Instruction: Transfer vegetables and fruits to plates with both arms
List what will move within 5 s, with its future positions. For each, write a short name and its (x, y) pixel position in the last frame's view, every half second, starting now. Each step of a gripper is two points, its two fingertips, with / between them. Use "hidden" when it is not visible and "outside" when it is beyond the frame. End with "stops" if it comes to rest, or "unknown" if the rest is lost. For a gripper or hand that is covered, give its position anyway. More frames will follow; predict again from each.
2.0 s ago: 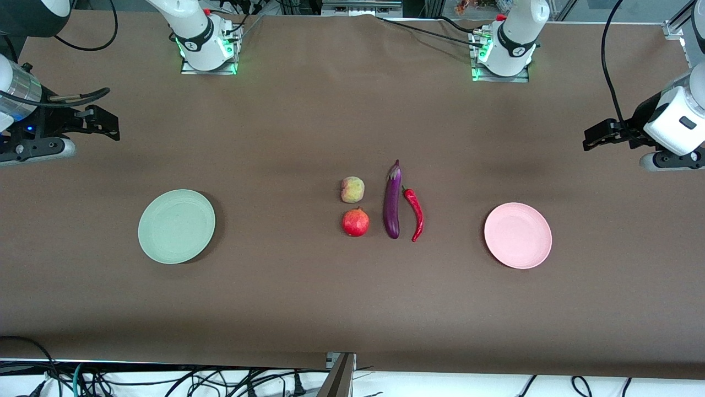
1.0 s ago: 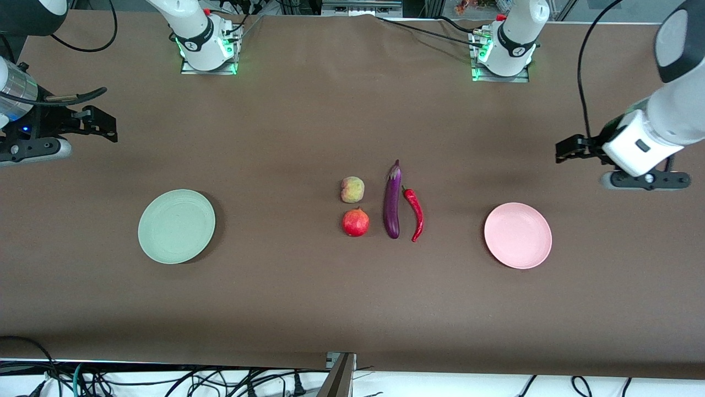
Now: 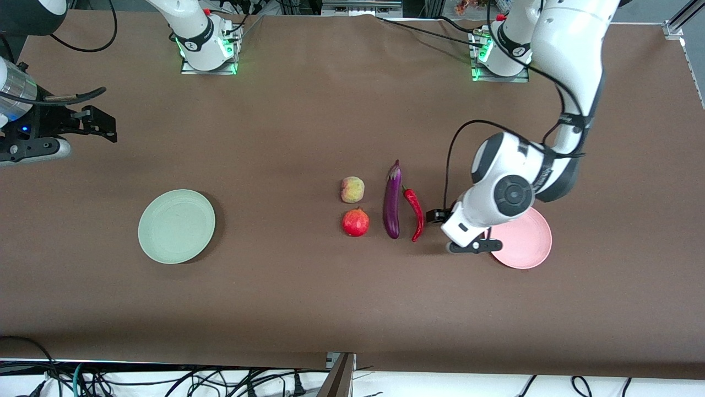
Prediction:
red chili pepper: (415, 213) (415, 213) (415, 213) (422, 214) hidden hidden hidden (532, 240) stops
robot's left gripper: (433, 219)/(464, 218) (405, 217)/(433, 215) (409, 215)/(435, 213) (419, 214)/(425, 213) (460, 223)/(465, 223) (526, 238)/(532, 239) (533, 243)/(542, 245) (505, 239)/(536, 245) (438, 218)/(467, 225) (391, 200)/(419, 207) (382, 198)/(406, 204)
robot's right gripper: (68, 145)/(113, 139) (68, 145)/(113, 139) (68, 145)/(113, 139) (68, 145)/(113, 139) (68, 145)/(113, 139) (68, 145)/(113, 139) (89, 162)/(131, 155) (143, 180)/(183, 174) (223, 194)/(258, 192) (286, 189)/(318, 189) (308, 189)/(339, 188)

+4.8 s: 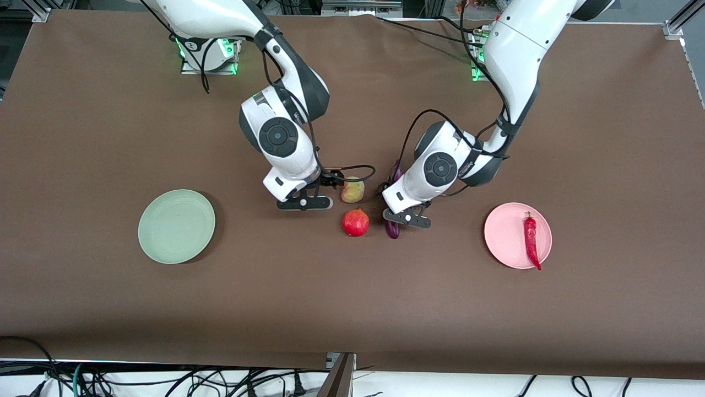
purple eggplant: (392, 201) (395, 202) (445, 214) (504, 232) (506, 227) (509, 227) (513, 229) stops
yellowish peach: (352, 190) (352, 190) (352, 190) (352, 190) (352, 190) (352, 190) (326, 197) (257, 216) (200, 227) (173, 233) (173, 233)
robot's left gripper: (385, 196)/(412, 204) (387, 201)/(401, 204) (431, 211)/(443, 213) (505, 230)/(516, 234) (509, 227)/(528, 235) (523, 223)/(559, 235) (574, 187)/(623, 196) (589, 180)/(637, 187) (581, 137)/(626, 140) (575, 139)/(619, 143) (573, 139)/(617, 143)
robot's right gripper: (300, 188)/(332, 187) (314, 189)/(344, 188) (328, 185)/(358, 186) (334, 188)/(362, 189) (338, 191)/(366, 191) (342, 193)/(363, 193) (338, 192)/(359, 192) (249, 213)/(272, 210) (161, 231)/(183, 226) (160, 235)/(182, 229) (159, 245)/(189, 237)

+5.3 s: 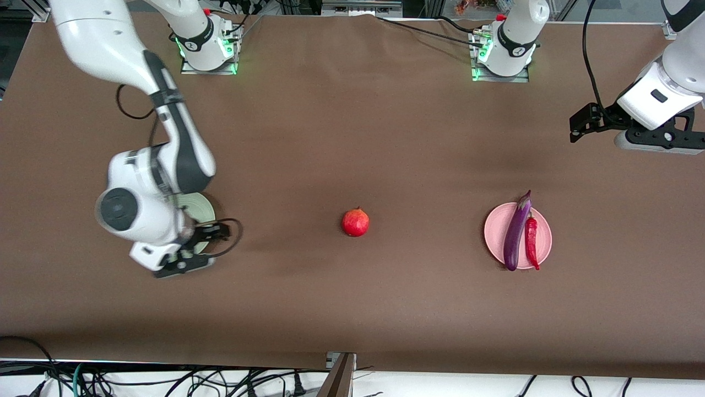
red pomegranate: (356, 223) (356, 223) (356, 223) (356, 223) (356, 223) (349, 226) (341, 229) (284, 231) (208, 231) (198, 228) (191, 227)
robot's right gripper: (194, 245)/(226, 238) (298, 224)/(330, 224) (336, 219)/(365, 220) (342, 221)/(370, 221) (339, 224)/(368, 224) (343, 225)/(370, 225) (340, 231)/(365, 230) (262, 232)/(290, 229) (190, 232)/(217, 227) (182, 230)/(207, 225) (180, 229)/(205, 223)

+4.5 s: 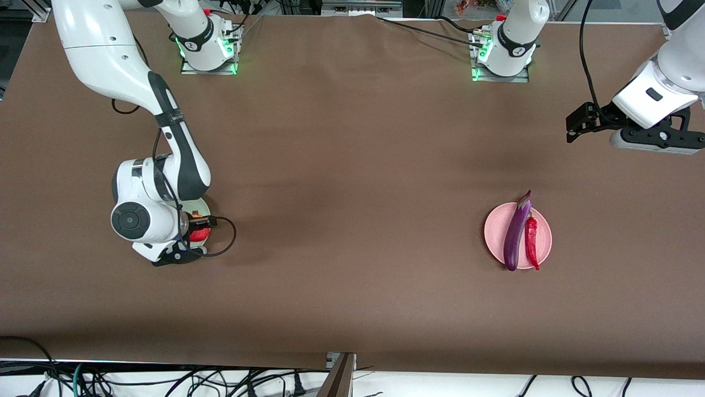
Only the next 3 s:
red pomegranate: (197, 228) (191, 227) (184, 225) (189, 222) (186, 237) stops
robot's right gripper: (182, 230)/(208, 225) (179, 229)/(204, 223) (168, 232)/(198, 225) (135, 227)/(170, 220) (92, 185)/(135, 177) (65, 145)/(110, 138) (64, 131)/(108, 126)

